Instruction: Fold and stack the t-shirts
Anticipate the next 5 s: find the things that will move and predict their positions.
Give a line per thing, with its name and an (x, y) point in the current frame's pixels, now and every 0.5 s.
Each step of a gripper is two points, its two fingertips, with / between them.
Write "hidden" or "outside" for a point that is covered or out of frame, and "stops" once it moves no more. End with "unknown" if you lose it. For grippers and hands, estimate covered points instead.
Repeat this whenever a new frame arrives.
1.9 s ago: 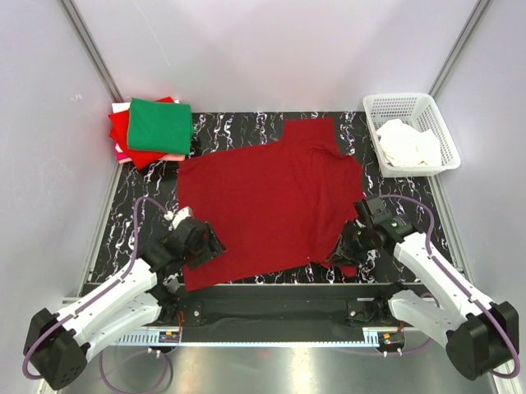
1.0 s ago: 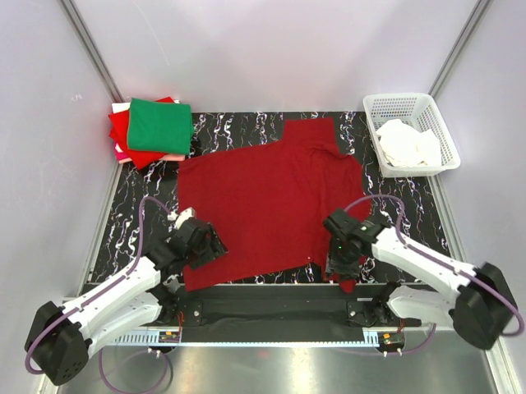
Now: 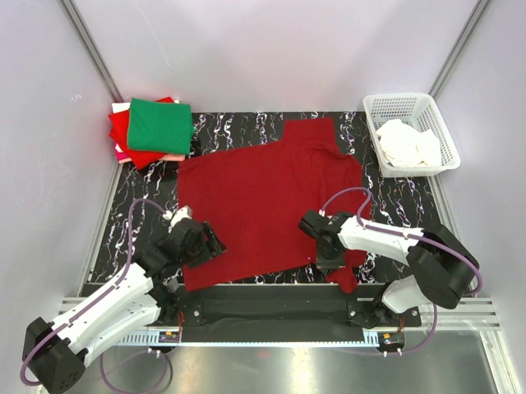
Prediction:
dark red t-shirt: (272, 206) (272, 204) (275, 208) (278, 213) (278, 213) (278, 212) (282, 202) (282, 196) stops
left gripper: (210, 260)/(226, 249) (201, 274)/(219, 262) (201, 285)/(219, 275) (205, 293)/(222, 285) (205, 291)/(222, 284) (200, 283)/(211, 279) (193, 260)/(205, 253) (185, 227)/(210, 220) (179, 243)/(203, 233) (183, 246)/(205, 237) (172, 234)/(195, 220)
right gripper: (321, 271)/(334, 271) (330, 265)/(342, 267) (332, 272)/(342, 273) (330, 284)/(340, 284) (330, 284)/(340, 284) (328, 276)/(338, 276) (318, 231)/(328, 232) (307, 195)/(338, 195) (324, 218)/(357, 222) (322, 230)/(355, 236) (321, 233)/(354, 238)

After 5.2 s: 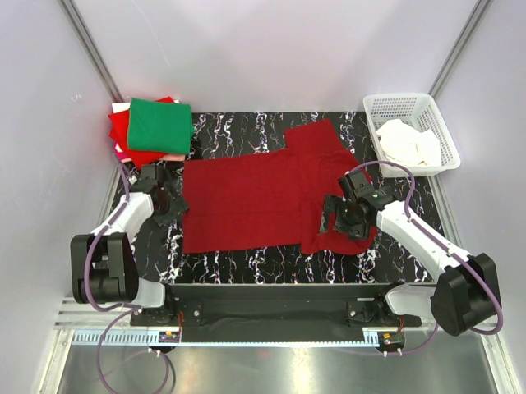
left gripper: (164, 226)/(188, 209) (172, 239)/(198, 221) (183, 250)/(205, 231) (185, 249)/(205, 230) (185, 249)/(205, 230) (185, 249)/(205, 230) (185, 249)/(205, 230) (185, 249)/(205, 230) (185, 249)/(205, 230) (182, 248)/(203, 229) (183, 252)/(206, 233)
right gripper: (321, 232)/(354, 238) (310, 242)/(341, 245) (293, 257)/(318, 253) (288, 250)/(306, 248) (290, 249)/(301, 248) (305, 230)/(314, 228) (324, 199)/(332, 197) (329, 177)/(337, 176) (330, 169)/(338, 169) (336, 167)/(349, 166) (354, 195)/(371, 207)

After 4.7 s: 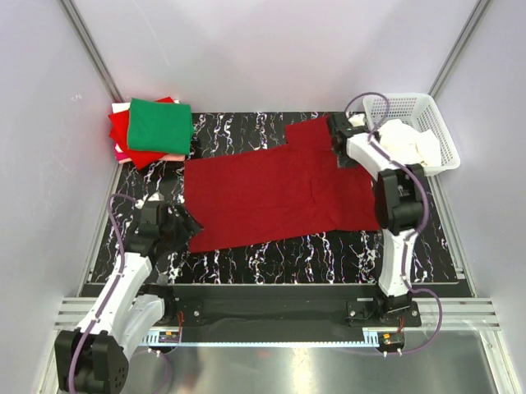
dark red t-shirt: (280, 188) (280, 188) (280, 188) (280, 188) (280, 189) (276, 200) (273, 217) stops
left gripper: (181, 248)/(202, 228) (184, 254)/(209, 235) (188, 258)/(211, 242) (192, 251)/(208, 240) (190, 240)/(197, 234) (183, 252)/(189, 247) (169, 273)/(186, 256) (162, 248)/(186, 232) (169, 230)/(190, 220) (167, 233)/(184, 225) (167, 233)/(182, 226)
right gripper: (339, 167)/(353, 166) (362, 210)/(380, 228) (367, 219)/(382, 239) (373, 222)/(381, 232) (377, 219)/(383, 226) (380, 222)/(385, 229) (371, 225)/(385, 247) (364, 173)/(387, 198) (317, 125)/(342, 138) (313, 131)/(332, 142) (309, 136)/(322, 142)

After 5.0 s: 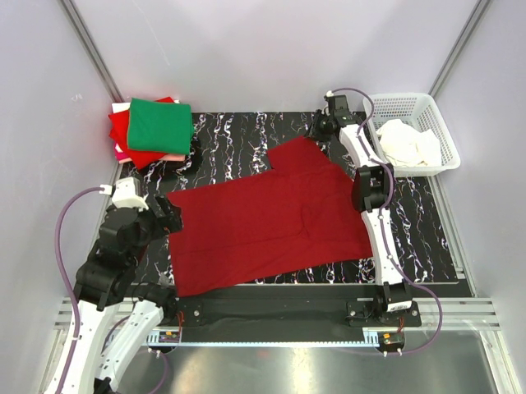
dark red t-shirt: (273, 220) (273, 220) (273, 221) (272, 222) (272, 222) (272, 222) (273, 220) (269, 208) (268, 211) (268, 220) (268, 224)
left gripper: (167, 233)/(182, 226) (165, 233)/(180, 226) (164, 218)/(186, 209) (160, 202)/(181, 190) (162, 200)/(177, 188) (164, 195)/(171, 190) (166, 189)/(172, 186) (163, 166)/(169, 163) (166, 179)/(172, 176) (164, 192)/(171, 189) (162, 197)/(168, 193)
right gripper: (309, 136)/(321, 142) (309, 139)/(316, 142) (304, 143)/(312, 146) (307, 148)/(314, 152) (305, 148)/(312, 151) (306, 149)/(313, 153) (316, 138)/(323, 142) (322, 121)/(328, 126) (330, 142)/(336, 146) (340, 162)/(347, 166) (347, 176)/(354, 180)

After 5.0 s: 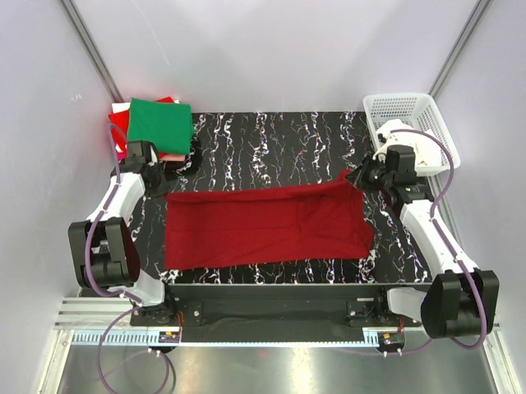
dark red t-shirt: (268, 224) (269, 227) (269, 227) (259, 213) (261, 207) (261, 207) (261, 207) (262, 204) (265, 195) stops
left gripper: (162, 197)/(168, 194) (146, 202)/(159, 181) (175, 199)/(194, 192) (188, 216)/(216, 213) (240, 288)/(261, 283) (262, 275)/(264, 242) (216, 235)/(233, 225) (224, 202)/(244, 193) (231, 185)/(247, 176) (223, 184)/(244, 175) (217, 228)/(230, 219)
right gripper: (348, 176)/(354, 181) (353, 211)/(369, 229) (340, 221)/(363, 247) (321, 170)/(342, 193) (287, 123)/(300, 140) (285, 122)/(301, 140) (290, 166)/(313, 175) (286, 172)/(306, 175) (282, 151)/(298, 156) (287, 155)/(307, 163) (246, 195)/(263, 192)

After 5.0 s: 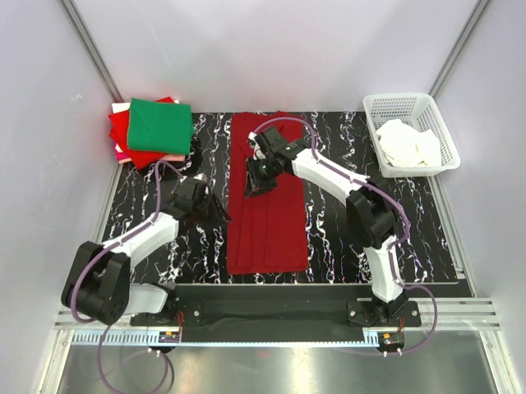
left gripper: (217, 228)/(230, 219) (227, 226)/(237, 220) (234, 224)/(240, 220) (231, 227)/(237, 224) (230, 234)/(239, 229) (220, 236)/(232, 229) (207, 237)/(219, 228) (203, 237)/(215, 228) (216, 235)/(231, 226) (250, 229)/(270, 224) (242, 231)/(261, 227)
right gripper: (246, 195)/(263, 192) (241, 206)/(253, 202) (246, 211)/(255, 207) (265, 208)/(272, 204) (275, 201)/(286, 198) (267, 216)/(278, 212) (253, 240)/(263, 236) (270, 246)/(283, 241) (291, 230)/(309, 227) (292, 220)/(310, 218) (299, 225)/(316, 223)

